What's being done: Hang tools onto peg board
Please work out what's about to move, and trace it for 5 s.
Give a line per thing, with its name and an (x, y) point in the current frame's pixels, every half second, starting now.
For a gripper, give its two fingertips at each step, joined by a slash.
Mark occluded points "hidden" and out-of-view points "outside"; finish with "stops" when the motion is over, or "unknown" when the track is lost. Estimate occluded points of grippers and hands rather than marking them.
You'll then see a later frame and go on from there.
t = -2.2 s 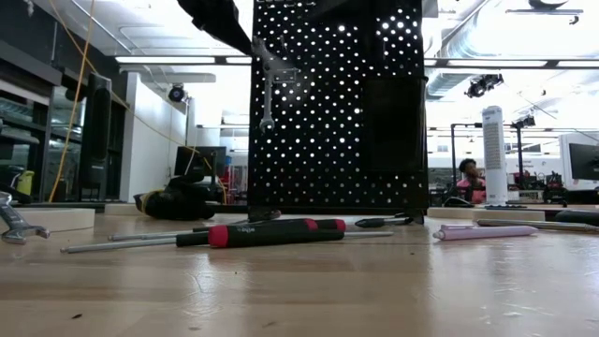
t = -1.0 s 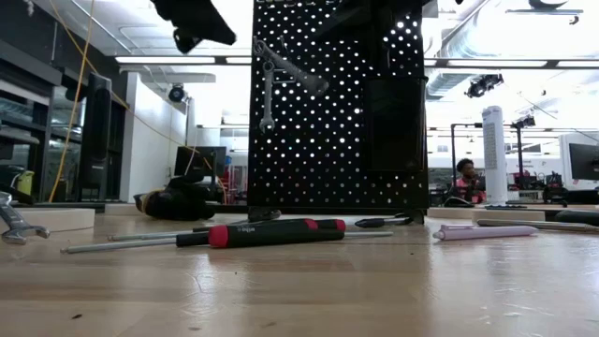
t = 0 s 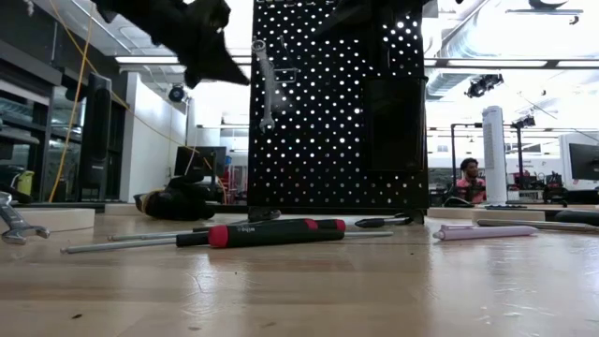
silver combination wrench: (270, 79) (269, 80) (276, 87) (273, 96) (266, 100) stops
robot's left gripper: (250, 69)/(250, 69) (255, 52)/(255, 52) (267, 47)/(267, 47) (275, 59)/(275, 59) (272, 66)/(272, 66) (254, 76)/(254, 76) (172, 73)/(172, 73) (35, 121)/(8, 111) (62, 186)/(4, 184) (32, 191)/(9, 189) (31, 194)/outside
robot's right gripper: (317, 37)/(317, 37) (318, 38)/(318, 38) (318, 38)/(318, 38) (318, 38)/(318, 38) (318, 38)/(318, 38) (318, 38)/(318, 38) (318, 38)/(318, 38) (318, 38)/(318, 38) (319, 40)/(319, 40) (322, 43)/(322, 43) (325, 48)/(325, 48)

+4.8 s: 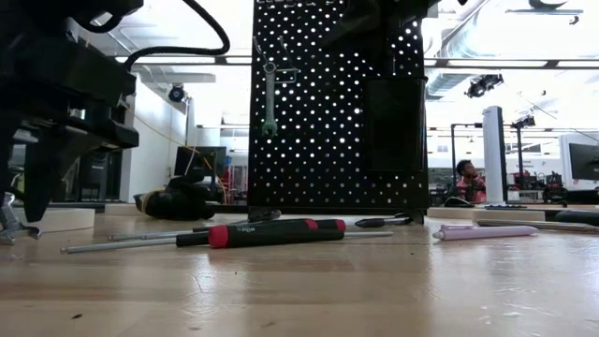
silver combination wrench: (270, 100) (270, 100) (270, 100) (270, 100) (270, 100) (270, 100) (270, 100) (267, 101) (264, 102) (256, 104) (256, 105)
large silver combination wrench: (11, 220) (11, 220) (61, 151) (137, 97) (213, 43) (259, 13) (259, 21) (259, 27) (256, 33) (243, 45) (238, 53)
robot's left gripper: (34, 192)/outside (29, 221)/outside (76, 135)/(75, 135) outside outside outside outside (274, 9)/(275, 7) (270, 23)/(271, 20) (253, 34)/(255, 31) (241, 51)/(249, 45)
robot's right gripper: (325, 48)/(325, 48) (325, 48)/(325, 48) (327, 44)/(327, 44) (334, 21)/(334, 21) (334, 22)/(334, 22) (334, 24)/(334, 24) stops

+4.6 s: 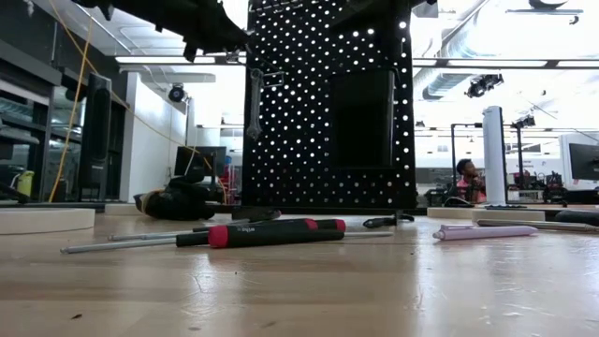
silver combination wrench: (256, 102) (257, 102) (258, 102) (259, 103) (268, 105) (271, 102) (268, 99) (269, 106) (276, 140) (319, 196) (354, 223)
silver combination wrench: (255, 105) (256, 105) (258, 106) (260, 107) (267, 109) (270, 106) (258, 105) (258, 114) (269, 155) (300, 210) (332, 225)
large silver combination wrench: (241, 48) (237, 54) (234, 60) (230, 64) (232, 74) (236, 80) (234, 85) (237, 87) (245, 132) (247, 209) (245, 216)
black pegboard with bin: (328, 105) (329, 105) (329, 105) (329, 105) (340, 104) (346, 103) (340, 96) stops
robot's left gripper: (252, 37)/(254, 33) (239, 54)/(248, 48) (233, 65)/(243, 57) (230, 70)/(241, 60) (232, 88)/(245, 75) (239, 89)/(251, 74) (240, 91)/(253, 73) (238, 95)/(252, 77) (251, 72)/(262, 53) (252, 70)/(263, 50) (260, 54)/(269, 34)
robot's right gripper: (333, 28)/(333, 28) (333, 28)/(333, 28) (333, 28)/(333, 28) (333, 28)/(333, 28) (334, 29)/(334, 29) (334, 29)/(334, 29) (334, 29)/(334, 29) (333, 29)/(333, 29) (320, 9)/(320, 9) (320, 16)/(320, 16) (321, 15)/(321, 15)

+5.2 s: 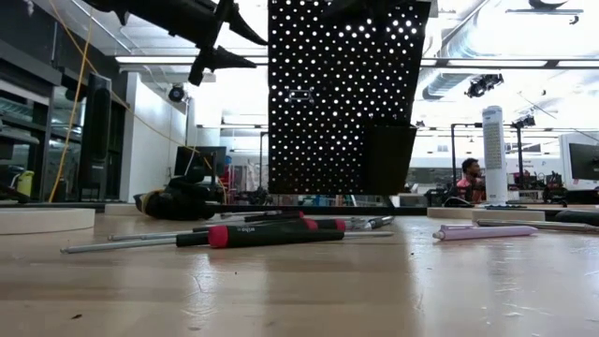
black pegboard with bin: (343, 93) (343, 93) (341, 93) (339, 93) (324, 98) (310, 104) (292, 110) (285, 112) stops
robot's left gripper: (259, 51)/(268, 32) (256, 31)/(265, 26) (263, 42)/(271, 40) (291, 40)/(295, 38) (287, 36)/(288, 34) (264, 30)/(264, 27) (242, 44)/(242, 42) (236, 55)/(238, 49) (218, 50)/(220, 40) (169, 30)/(160, 4) (217, 120)/(211, 119)
robot's right gripper: (323, 15)/(323, 15) (323, 15)/(323, 15) (323, 16)/(323, 16) (323, 18)/(323, 18) (323, 8)/(323, 8) outside (366, 0)/(366, 0) (373, 8)/(373, 8) stops

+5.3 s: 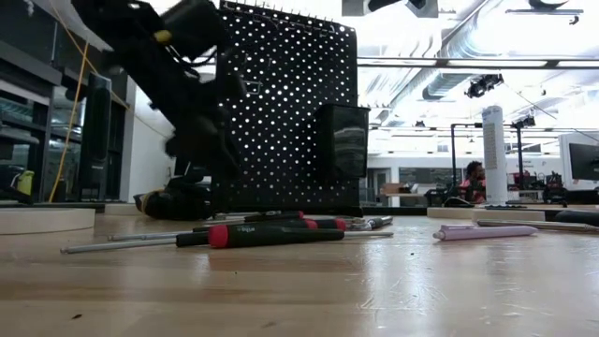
large silver combination wrench: (243, 216) (243, 216) (243, 216) (242, 217) (239, 214) (235, 137) (219, 64) (211, 3) (210, 9) (224, 27) hidden
robot's left gripper: (248, 154)/(246, 163) (245, 189)/(243, 197) (245, 206)/(241, 213) (248, 209)/(244, 215) (242, 214)/(242, 214) (243, 133)/(243, 133) (227, 29)/(227, 29) outside (224, 3)/(224, 3) (236, 20)/(236, 20) outside
robot's right gripper: (371, 9)/(371, 9) (370, 8)/(370, 8) (370, 8)/(370, 8) (369, 6)/(369, 6) (368, 3)/(368, 3) (367, 3)/(367, 3) (367, 2)/(367, 2) outside outside outside outside

